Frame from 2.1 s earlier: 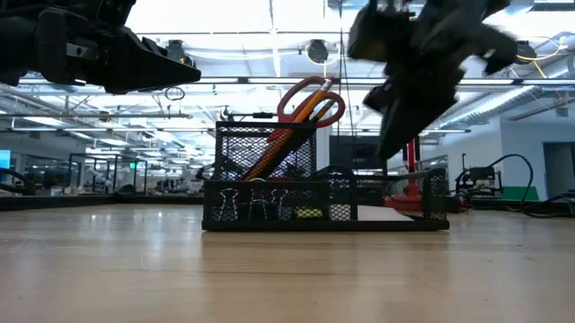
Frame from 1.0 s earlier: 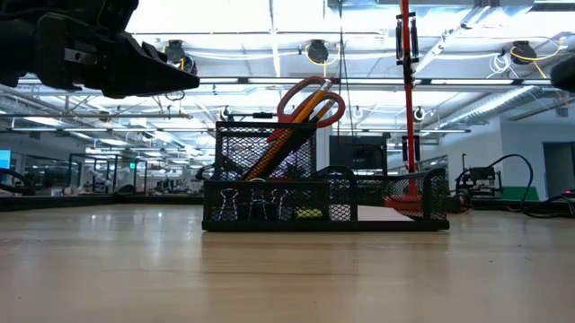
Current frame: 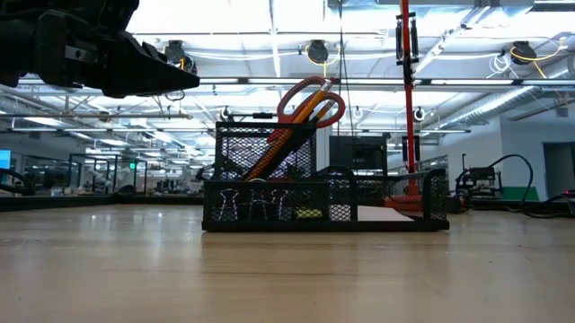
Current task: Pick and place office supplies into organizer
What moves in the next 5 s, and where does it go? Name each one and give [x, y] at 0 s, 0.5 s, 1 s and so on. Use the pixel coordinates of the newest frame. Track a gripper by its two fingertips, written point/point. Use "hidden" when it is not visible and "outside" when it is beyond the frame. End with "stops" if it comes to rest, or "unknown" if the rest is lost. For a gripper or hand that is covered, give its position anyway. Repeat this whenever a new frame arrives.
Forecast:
peach sticky note pad: hidden hidden [546, 190] [430, 134] [377, 177] [392, 206] [392, 206] [389, 210] stops
robot's right gripper: outside outside outside [439, 119]/[439, 119] [386, 179]/[386, 179] [393, 176]/[381, 175] [368, 165]/[364, 164] [367, 198]/[367, 198] [355, 180]/[355, 180] [371, 100]/[371, 100] [385, 148]/[385, 148]

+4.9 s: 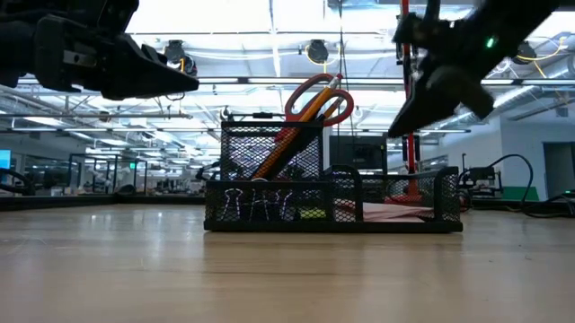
robot's left gripper: [198, 84]/[196, 84] [198, 87]/[196, 87] [198, 87]/[196, 87] [193, 53]/[192, 53] [170, 22]/[168, 21] [136, 39]/[135, 39] [117, 37]/[117, 37] [125, 27]/[125, 27] [127, 57]/[127, 57] [127, 67]/[126, 66] [128, 71]/[128, 71]
robot's right gripper: [389, 134]/[389, 134] [386, 180]/[386, 180] [389, 181]/[389, 181] [373, 102]/[373, 102] [392, 57]/[392, 57] [427, 72]/[427, 72] [443, 44]/[443, 44] [454, 45]/[454, 45] [451, 68]/[451, 68] [450, 75]/[450, 75] [450, 75]/[449, 75]

